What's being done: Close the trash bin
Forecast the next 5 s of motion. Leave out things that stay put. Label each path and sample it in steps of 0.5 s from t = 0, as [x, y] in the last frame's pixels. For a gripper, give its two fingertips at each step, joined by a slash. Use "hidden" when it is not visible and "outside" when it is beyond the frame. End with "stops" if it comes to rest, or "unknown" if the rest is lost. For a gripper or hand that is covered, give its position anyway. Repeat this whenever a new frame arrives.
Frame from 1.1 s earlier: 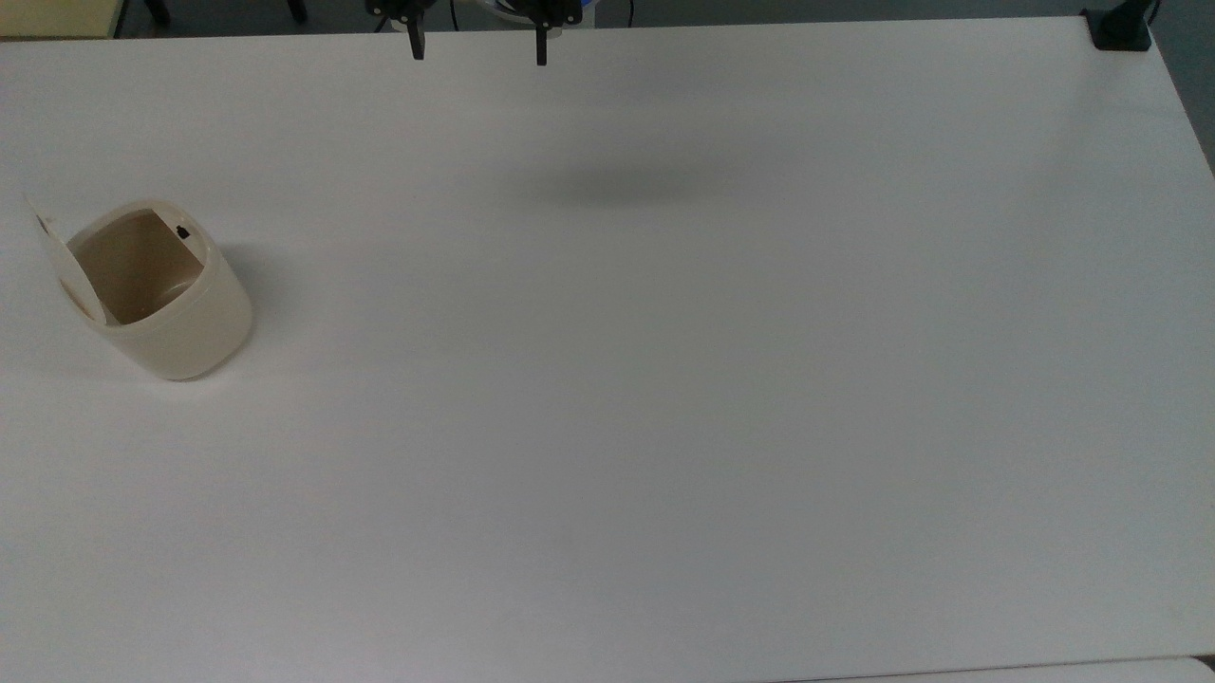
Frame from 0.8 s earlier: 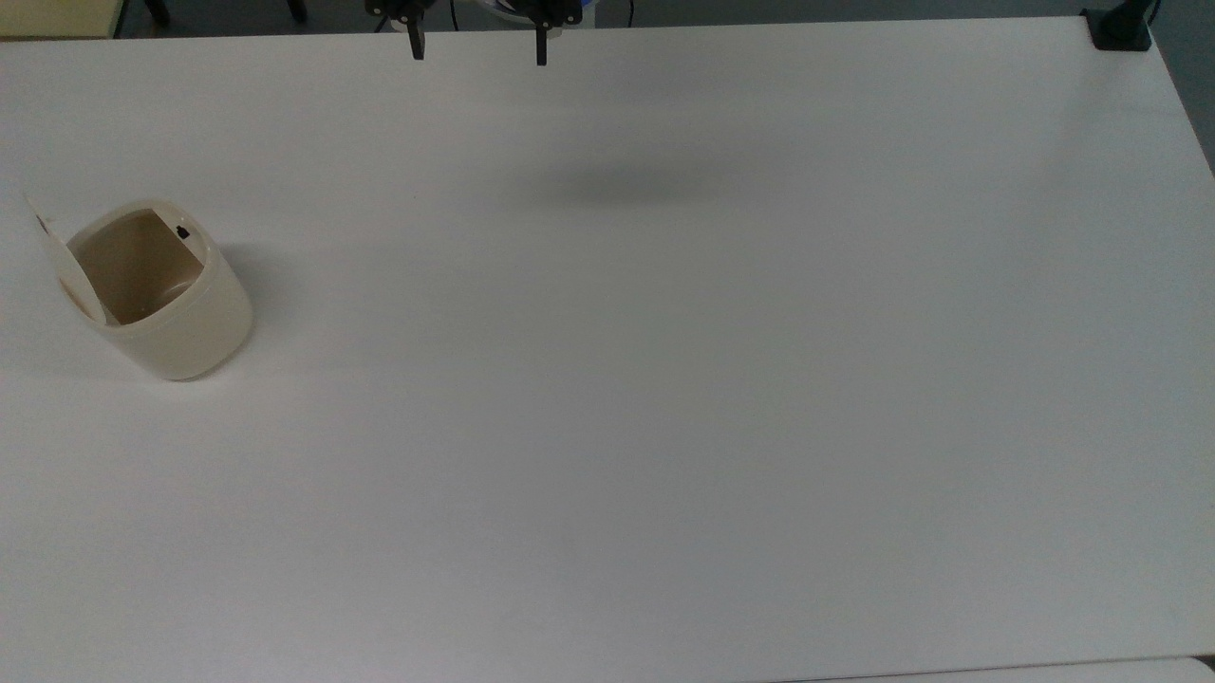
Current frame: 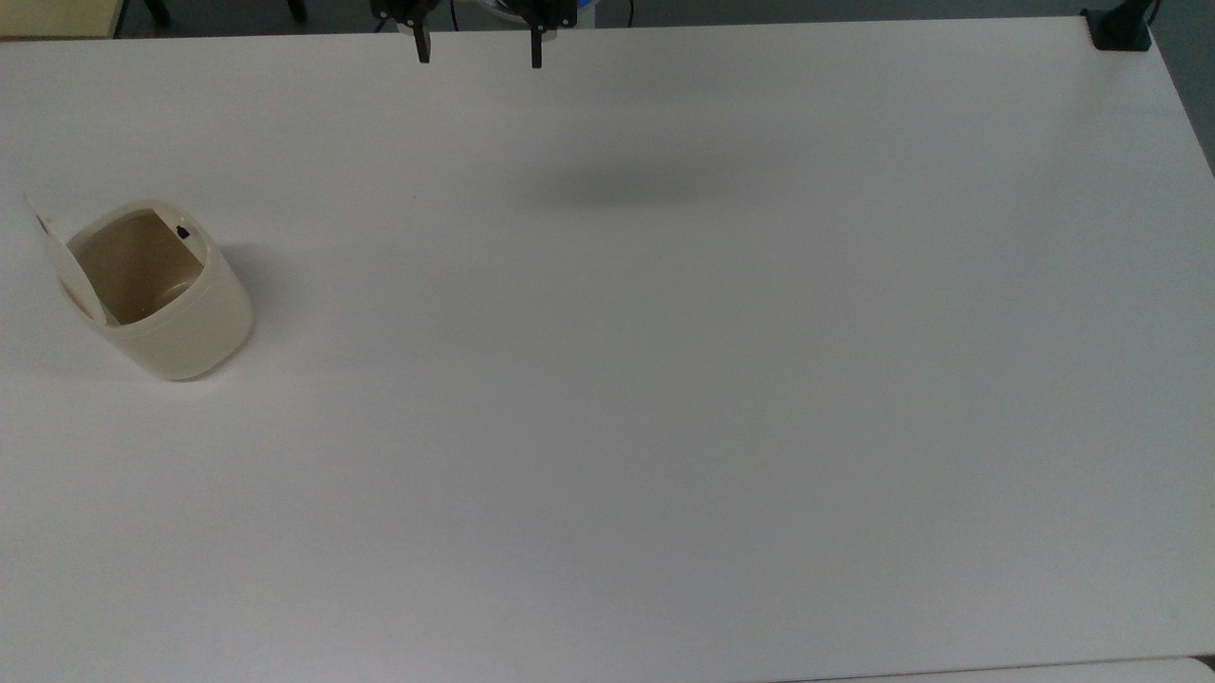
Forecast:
cream trash bin lid: [70, 266] [70, 266] [70, 266] [70, 266] [70, 266] [70, 266] [70, 266] [70, 266] [74, 266] [104, 262] [129, 263]
gripper: [427, 56]/[531, 61] [464, 68]/[497, 70] [471, 69]/[472, 69] [376, 68]/[377, 68] [214, 78]/[215, 79] [81, 144]/[82, 145] outside outside [21, 231]/[21, 232] [98, 230]/[98, 231] [158, 261]/[159, 261]

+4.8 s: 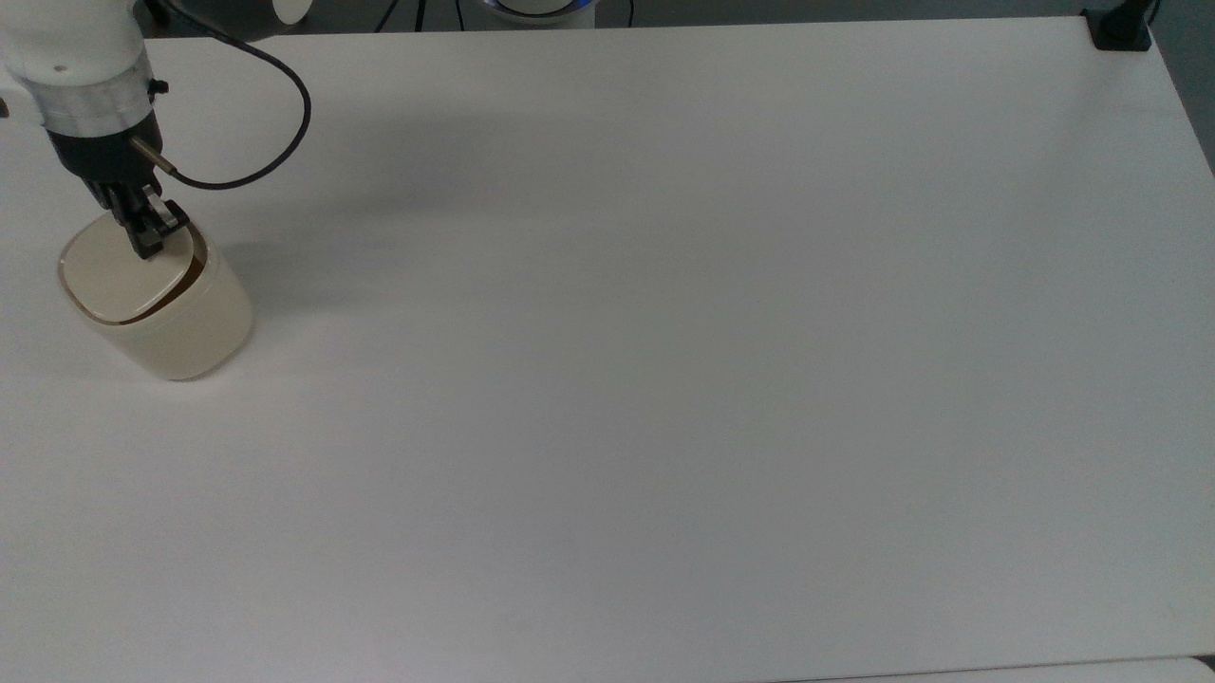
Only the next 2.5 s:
gripper: [149, 253]/[149, 253] [159, 263]/[159, 264] [181, 253]/[182, 254] [358, 185]/[359, 185] [458, 123]/[474, 126] [437, 107]/[539, 121]

